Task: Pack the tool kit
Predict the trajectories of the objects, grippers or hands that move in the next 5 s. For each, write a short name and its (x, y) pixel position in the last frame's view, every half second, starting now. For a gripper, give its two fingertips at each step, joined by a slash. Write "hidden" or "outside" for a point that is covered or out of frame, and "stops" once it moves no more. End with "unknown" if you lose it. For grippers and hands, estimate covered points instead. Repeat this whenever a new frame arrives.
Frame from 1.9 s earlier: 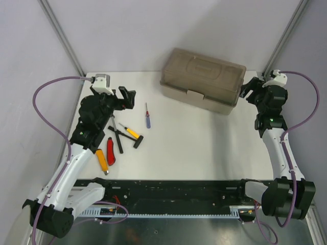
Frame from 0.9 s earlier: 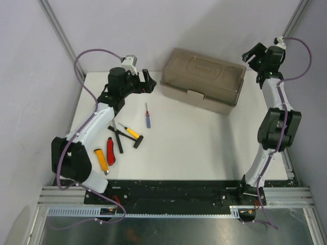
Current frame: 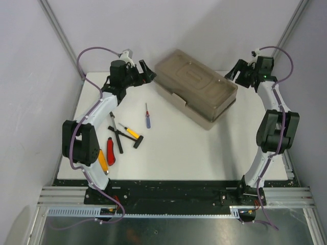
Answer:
translucent brown toolbox: (196, 89) (193, 95) (193, 95) (193, 95) (195, 101) (192, 105) stops
robot's left gripper: (142, 78)/(156, 74) (153, 79)/(165, 76) (155, 80)/(168, 76) (166, 85)/(177, 81) (170, 88)/(181, 88) (167, 97)/(181, 98) (152, 89)/(166, 86) (149, 111)/(155, 103) (159, 113)/(160, 105) (166, 116)/(167, 107) (168, 114)/(169, 106)
robot's right gripper: (225, 77)/(235, 81) (208, 68)/(222, 70) (202, 76)/(212, 76) (203, 81)/(210, 80) (205, 88)/(213, 87) (200, 93)/(210, 93) (197, 93)/(212, 94) (195, 92)/(210, 94) stops

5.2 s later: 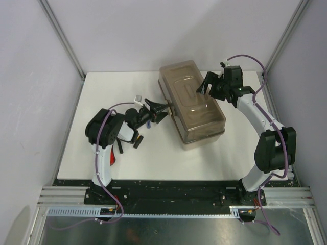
translucent brown toolbox: (192, 105) (190, 104) (189, 103) (188, 103) (188, 104) (187, 104) stops
robot's left gripper: (168, 113)/(169, 105) (167, 108)/(166, 100) (166, 107)/(166, 101) (165, 107)/(165, 101) (164, 107)/(164, 101) (162, 106)/(164, 101) (162, 112)/(163, 104) (163, 115)/(163, 106) stops
robot's right gripper: (197, 91)/(209, 95) (195, 90)/(207, 95) (195, 90)/(206, 95) (195, 90)/(206, 95) (194, 90)/(205, 96) (194, 90)/(205, 96) (192, 90)/(203, 95) stops

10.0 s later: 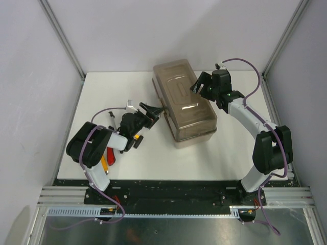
translucent brown toolbox: (184, 104) (184, 104) (184, 104) (184, 104) (184, 104) (182, 104) (182, 104) (181, 105) (180, 105) stops
robot's left gripper: (159, 117)/(164, 108) (159, 116)/(164, 109) (160, 114)/(163, 109) (161, 114)/(163, 108) (161, 115)/(162, 107) (158, 119)/(161, 110) (158, 113)/(159, 108) (157, 113)/(159, 106) (155, 119)/(157, 111) (149, 119)/(152, 111) (144, 115)/(149, 108)

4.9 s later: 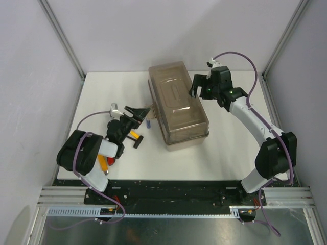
translucent brown toolbox: (178, 106) (178, 106) (178, 106) (178, 106) (178, 106) (178, 106) (178, 106) (179, 104) (181, 103) (185, 100) (188, 98)
robot's left gripper: (144, 115)/(149, 108) (143, 117)/(148, 109) (146, 119)/(151, 113) (148, 121)/(153, 116) (148, 117)/(151, 113) (149, 114)/(150, 113) (150, 113)/(150, 113) (150, 112)/(150, 112) stops
robot's right gripper: (190, 92)/(205, 93) (169, 91)/(184, 86) (162, 105)/(176, 95) (158, 112)/(170, 101) (159, 112)/(170, 103) (159, 112)/(169, 102) (160, 111)/(172, 100) (163, 106)/(174, 97) (167, 99)/(180, 92) (180, 88)/(194, 84) (191, 83)/(205, 82)

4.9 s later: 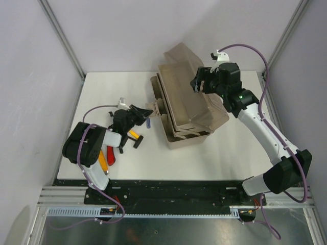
translucent brown toolbox: (188, 98) (190, 97) (190, 98) (189, 99) (188, 99) (188, 98) (191, 96) (196, 95) (198, 92) (198, 93) (195, 94)
robot's left gripper: (151, 112)/(151, 110) (151, 109)/(153, 107) (150, 112)/(154, 106) (149, 111)/(155, 103) (159, 118)/(165, 112) (159, 120)/(164, 115) (159, 120)/(164, 116) (158, 115)/(163, 111) (156, 106)/(162, 101) (156, 105)/(161, 100) (153, 103)/(158, 99)
robot's right gripper: (192, 82)/(206, 81) (196, 82)/(207, 83) (194, 83)/(204, 84) (189, 85)/(200, 86) (189, 86)/(199, 86) (191, 84)/(201, 84) (213, 75)/(223, 77) (232, 77)/(240, 82) (232, 81)/(239, 87) (234, 89)/(241, 97) (230, 102)/(237, 109)

